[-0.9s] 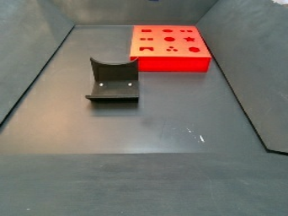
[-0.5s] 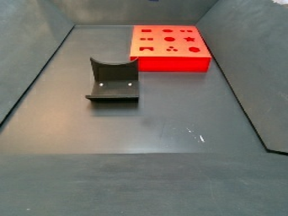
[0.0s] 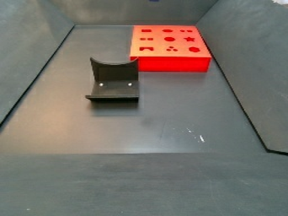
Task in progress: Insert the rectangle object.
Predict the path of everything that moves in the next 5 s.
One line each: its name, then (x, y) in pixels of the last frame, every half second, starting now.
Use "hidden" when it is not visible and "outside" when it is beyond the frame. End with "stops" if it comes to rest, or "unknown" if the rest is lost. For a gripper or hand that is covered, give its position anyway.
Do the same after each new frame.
blue rectangular peg: (154, 0) (153, 1) (150, 1) hidden (137, 4) (142, 11) (146, 14) (148, 15) (148, 16) (146, 15) (144, 15)

